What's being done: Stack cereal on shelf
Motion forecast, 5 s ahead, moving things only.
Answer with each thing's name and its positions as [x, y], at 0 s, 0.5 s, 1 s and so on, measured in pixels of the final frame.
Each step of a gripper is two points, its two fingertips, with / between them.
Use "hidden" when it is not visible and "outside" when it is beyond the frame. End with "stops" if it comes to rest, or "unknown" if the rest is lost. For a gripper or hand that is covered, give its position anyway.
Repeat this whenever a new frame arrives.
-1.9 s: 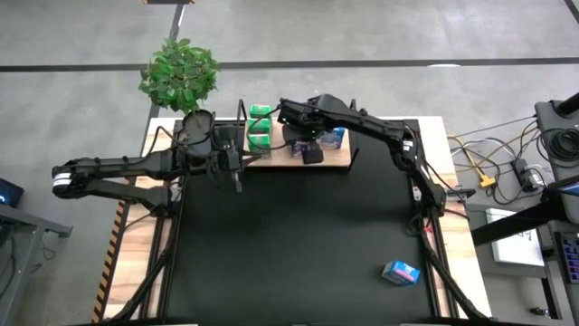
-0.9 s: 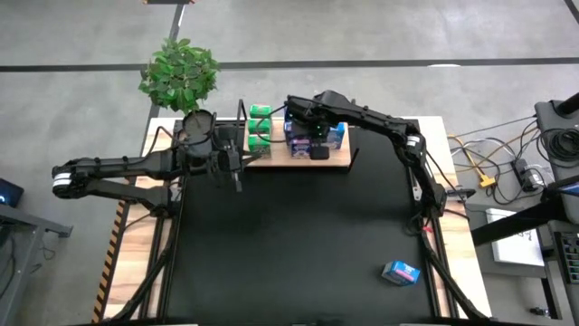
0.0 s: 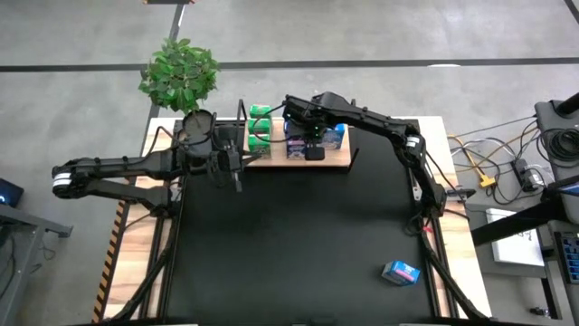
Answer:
robot's right gripper: [308, 139]/[308, 139] [307, 140]/[307, 140] [304, 132]/[304, 132] [284, 124]/[284, 124] [270, 135]/[270, 135] [296, 171]/[296, 171] [327, 211]/[327, 211] [359, 242]/[359, 242] [398, 258]/[398, 258] [399, 264]/[401, 257] [405, 284]/[410, 268]

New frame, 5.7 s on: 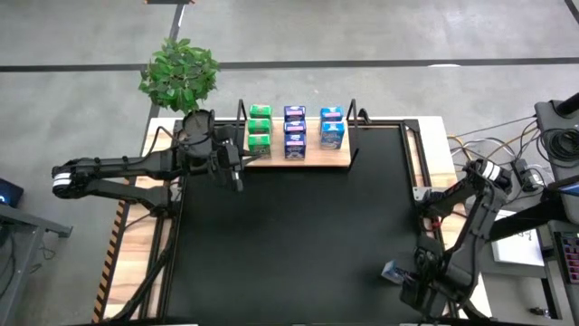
light blue cereal box: [401, 273] [400, 273] [398, 274] [382, 262] [352, 223] [335, 181] [333, 150] stops
robot's right gripper: [407, 279]/[412, 264] [399, 276]/[404, 262] [400, 274]/[403, 264] [383, 260]/[387, 252] [350, 224]/[352, 217] [333, 178]/[334, 171] [330, 153]/[330, 146] [330, 152]/[329, 145] [329, 154]/[328, 143] [326, 148]/[325, 136] [324, 138]/[324, 135]

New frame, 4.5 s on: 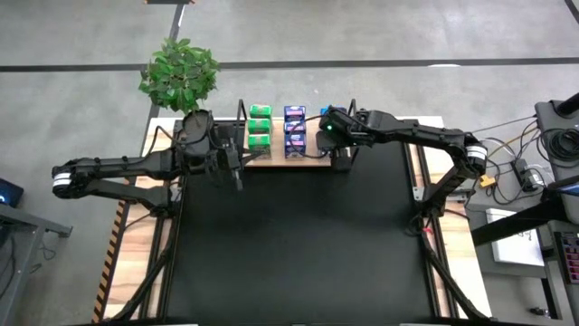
robot's left gripper: [263, 152]/[263, 152] [263, 152]/[263, 152] [262, 152]/[262, 152] [262, 152]/[262, 152] [262, 152]/[262, 152] [262, 152]/[262, 152] [262, 152]/[262, 152] [259, 162]/[259, 162] [239, 167]/[239, 167] [235, 171]/[235, 171] [235, 173]/[235, 173]
robot's right gripper: [326, 148]/[325, 136] [324, 138]/[324, 135] [321, 142]/[321, 142] [326, 141]/[326, 141] [326, 137]/[326, 137] [322, 127]/[322, 127] [310, 111]/[310, 111] [301, 119]/[301, 119] [312, 130]/[312, 130] [327, 148]/[327, 148] [339, 155]/[339, 155]

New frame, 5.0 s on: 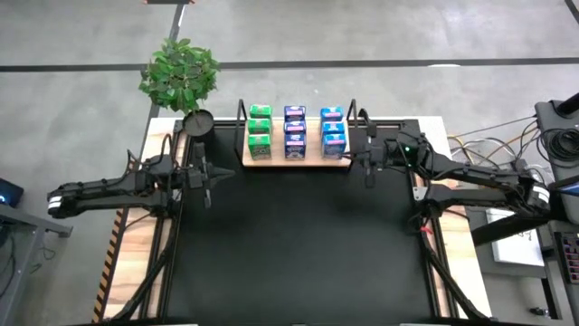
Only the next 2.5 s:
robot's left gripper: [235, 173]/[235, 173] [230, 168]/[230, 168] [225, 170]/[225, 170] [225, 173]/[225, 173] [229, 180]/[229, 180] [230, 186]/[230, 186]
robot's right gripper: [339, 155]/[339, 155] [350, 155]/[350, 155] [358, 155]/[358, 155] [361, 157]/[361, 157] [368, 160]/[368, 160] [367, 172]/[367, 172]

